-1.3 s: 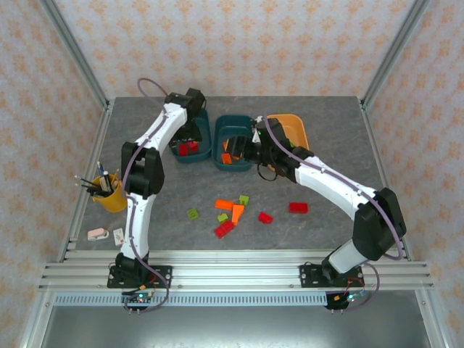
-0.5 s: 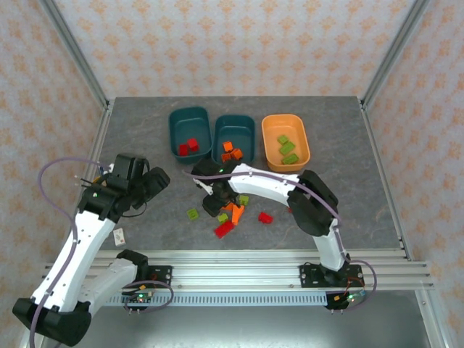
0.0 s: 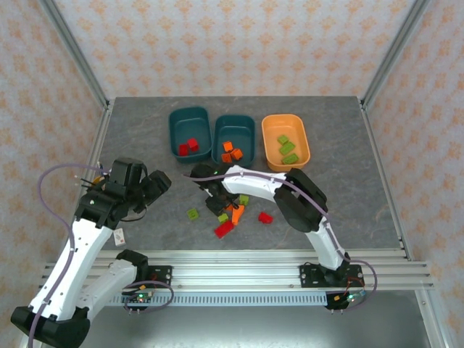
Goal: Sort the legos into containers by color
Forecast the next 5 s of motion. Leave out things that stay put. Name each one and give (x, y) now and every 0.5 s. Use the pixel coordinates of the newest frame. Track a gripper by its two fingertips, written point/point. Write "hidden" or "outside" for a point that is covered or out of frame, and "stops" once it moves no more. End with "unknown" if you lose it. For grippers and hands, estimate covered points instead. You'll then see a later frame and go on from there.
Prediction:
orange rectangular brick: (225, 205) hidden hidden hidden (243, 141) stops
robot's left gripper: (149, 196)/(166, 182) (152, 195)/(169, 181) (172, 190)/(189, 179) (192, 163)/(208, 152) (196, 160)/(213, 150) (197, 175)/(215, 170) (209, 196)/(227, 197) (221, 220)/(238, 228) (213, 229)/(230, 237) (219, 228)/(228, 232) (222, 205)/(230, 208)
robot's right gripper: (220, 209)/(229, 199) (227, 201)/(232, 196) (225, 172)/(230, 169) (237, 130)/(242, 129) (227, 128)/(241, 126) (241, 108)/(256, 109) (262, 172)/(275, 174) (267, 199)/(280, 201) (266, 202)/(280, 204) (266, 202)/(280, 204) (265, 193)/(279, 196)

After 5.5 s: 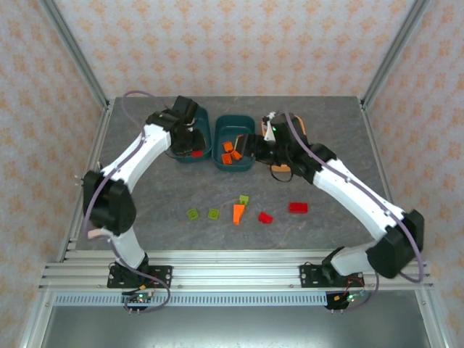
small green brick: (192, 214) (192, 214) (192, 214) (193, 214) (194, 215) (200, 211) (230, 187) (259, 163) (276, 150) (273, 153) (273, 153)
robot's left gripper: (192, 149)/(200, 147) (198, 142)/(205, 140) (192, 142)/(208, 137) (143, 177)/(163, 164) (131, 212)/(149, 196) (133, 212)/(151, 196) (170, 187)/(187, 175) (211, 162)/(229, 153) (218, 159)/(236, 151) (208, 164)/(227, 158) (224, 201)/(242, 202)
robot's right gripper: (238, 146)/(252, 150) (229, 146)/(243, 151) (222, 159)/(238, 161) (188, 210)/(203, 202) (184, 215)/(199, 207) (191, 214)/(197, 211) (230, 141)/(238, 141) (275, 138)/(281, 140) (272, 146)/(284, 150) (270, 136)/(283, 139) (260, 197)/(277, 199)

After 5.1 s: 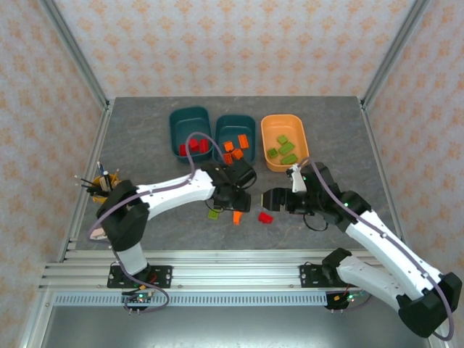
orange sloped brick: (238, 213) (238, 213) hidden hidden (231, 130) stops
robot's left gripper: (227, 206)/(244, 207) (234, 213)/(242, 215) (230, 206)/(237, 207) (224, 137)/(230, 136) (224, 128)/(230, 127) (223, 129)/(237, 125) (192, 139)/(210, 133) (171, 186)/(189, 177) (174, 187)/(191, 179) (199, 178)/(217, 172) (222, 158)/(240, 152)
robot's right gripper: (263, 200)/(280, 202) (266, 201)/(283, 204) (266, 199)/(283, 201) (255, 154)/(271, 160) (252, 132)/(267, 141) (252, 144)/(268, 150) (238, 185)/(257, 188) (239, 194)/(253, 199) (241, 196)/(248, 199) (262, 165)/(269, 167) (273, 138)/(279, 141)

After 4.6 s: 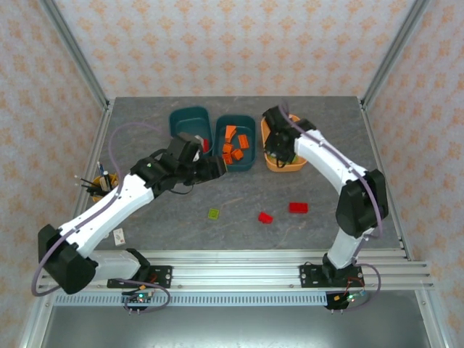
small red brick: (265, 217) (265, 217) (265, 217) (265, 217) (265, 217) (250, 200) (225, 170) (201, 140) (199, 135) (201, 133) (202, 133)
robot's left gripper: (204, 173)/(222, 168) (224, 157)/(241, 151) (232, 166)/(251, 164) (243, 203)/(262, 201) (255, 225)/(273, 214) (263, 220)/(267, 217) (248, 199)/(252, 197) (194, 138)/(198, 136) (194, 130)/(198, 129) (190, 135)/(203, 129) (160, 140)/(178, 130)
robot's right gripper: (272, 152)/(278, 156) (272, 139)/(278, 143) (272, 135)/(285, 142) (291, 176)/(306, 184) (291, 202)/(307, 209) (292, 205)/(307, 212) (282, 193)/(295, 199) (262, 162)/(274, 169) (239, 147)/(251, 153) (230, 158)/(244, 163) (205, 204)/(223, 197)

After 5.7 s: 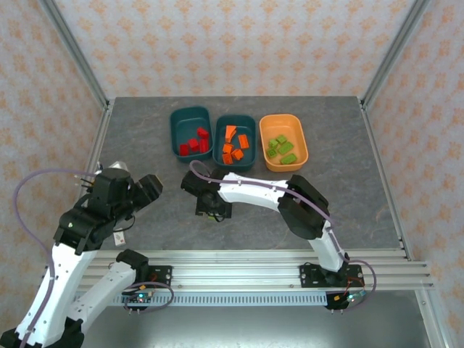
small green brick: (213, 214) (213, 214) hidden hidden hidden (269, 133) stops
wide red brick: hidden hidden (298, 207) (298, 207) (298, 207) (298, 207) (298, 207) (298, 207) (298, 207) (299, 205) (273, 174)
robot's left gripper: (138, 194)/(157, 182) (141, 203)/(160, 192) (160, 187)/(178, 176) (203, 154)/(221, 145) (213, 152)/(231, 144) (221, 155)/(241, 151) (263, 181)/(277, 192) (284, 195)/(294, 211) (292, 199)/(301, 214) (297, 203)/(299, 207) (279, 169)/(284, 173)
robot's right gripper: (205, 212)/(223, 213) (213, 214)/(220, 216) (233, 174)/(240, 175) (270, 131)/(276, 133) (269, 132)/(277, 135) (273, 124)/(286, 130) (308, 175)/(322, 186) (327, 200)/(340, 216) (327, 201)/(341, 216) (326, 201)/(340, 216) (313, 183)/(326, 196)

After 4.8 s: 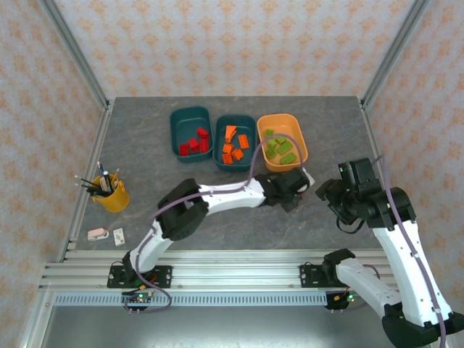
wide red brick: (297, 196) (226, 129) hidden (188, 133) stops
robot's left gripper: (291, 192)/(295, 197) (223, 128)/(229, 129) (184, 128)/(190, 127) (186, 131)/(191, 130) (182, 131)/(194, 130) (153, 126)/(180, 116) (123, 174)/(152, 167) (133, 176)/(159, 175) (135, 164)/(160, 162) (132, 160)/(158, 157) (145, 161)/(170, 160)
robot's right gripper: (322, 193)/(336, 208) (272, 164)/(286, 174) (228, 138)/(241, 146) (228, 138)/(241, 146) (229, 137)/(242, 145) (264, 129)/(290, 140) (314, 156)/(342, 166) (316, 161)/(342, 168) stops

